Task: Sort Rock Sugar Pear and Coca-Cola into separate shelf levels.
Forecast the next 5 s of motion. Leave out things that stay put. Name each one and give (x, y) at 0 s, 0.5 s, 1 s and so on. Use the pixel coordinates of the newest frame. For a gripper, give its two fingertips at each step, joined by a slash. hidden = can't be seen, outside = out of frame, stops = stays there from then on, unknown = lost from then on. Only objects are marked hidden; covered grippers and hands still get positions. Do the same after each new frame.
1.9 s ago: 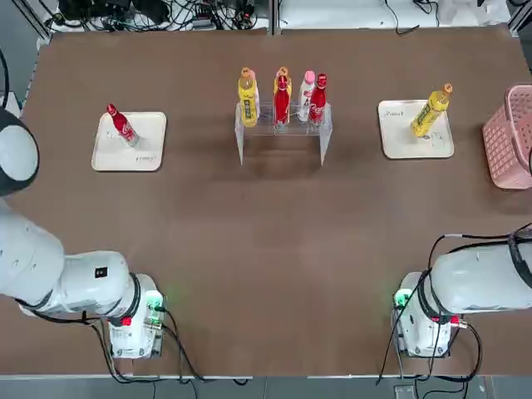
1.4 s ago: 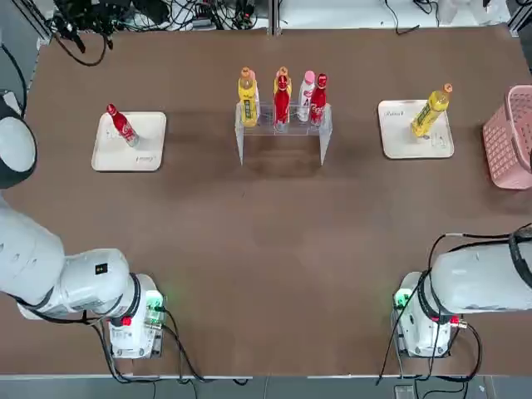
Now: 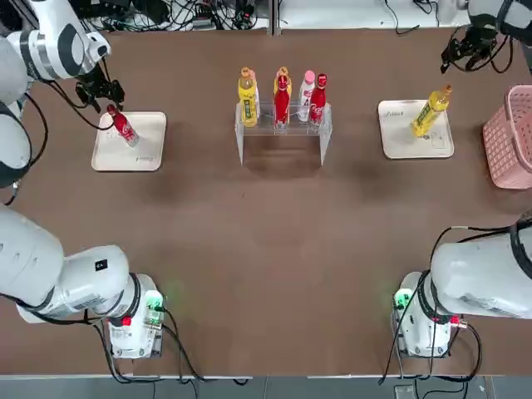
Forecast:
red Coca-Cola bottle: (123, 126) (123, 126) (123, 126) (121, 109) (132, 76) (166, 64) (199, 72) (222, 77) (242, 81) (245, 90) (246, 94)
yellow pear drink bottle: (431, 111) (431, 111) (431, 111) (431, 111) (431, 111) (431, 111) (431, 111) (431, 112) (431, 112) (429, 111) (427, 94)
left gripper: (99, 111)/(121, 108) (106, 117)/(123, 114) (108, 117)/(120, 115) (105, 97)/(117, 94) (115, 55)/(128, 53) (150, 38)/(164, 36) (184, 44)/(199, 43) (208, 51)/(223, 49) (229, 57)/(244, 55) (234, 66)/(249, 64) (235, 72)/(250, 71)
right gripper: (442, 72)/(467, 70) (435, 86)/(458, 87) (434, 91)/(457, 91) (435, 93)/(457, 94) (439, 94)/(457, 94) (440, 92)/(456, 93) (440, 90)/(455, 92) (441, 90)/(454, 91) (441, 91)/(452, 91) (439, 89)/(450, 91) (439, 68)/(450, 70)

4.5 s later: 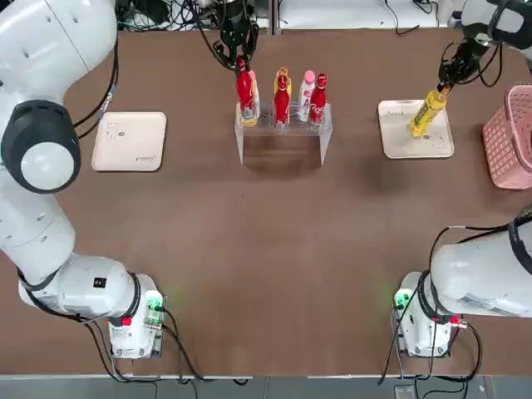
red Coca-Cola bottle: (245, 90) (246, 94) (244, 97) (244, 99) stops
yellow pear drink bottle: (429, 111) (427, 94) (418, 63) (402, 46) (377, 43) (351, 48) (335, 57) (325, 70) (316, 85) (313, 93) (314, 92)
left gripper: (234, 66)/(249, 64) (235, 72)/(250, 71) (235, 76)/(249, 75) (233, 77)/(249, 74) (225, 67)/(250, 56) (207, 51)/(236, 33) outside outside outside outside outside
right gripper: (439, 89)/(450, 91) (439, 68)/(450, 70) (429, 33)/(441, 35) (413, 13)/(426, 14) (385, 9)/(398, 11) (356, 16)/(369, 17) (338, 26)/(351, 28) (326, 41)/(338, 42) (317, 57)/(329, 59) (314, 66)/(326, 67) (315, 65)/(327, 67)

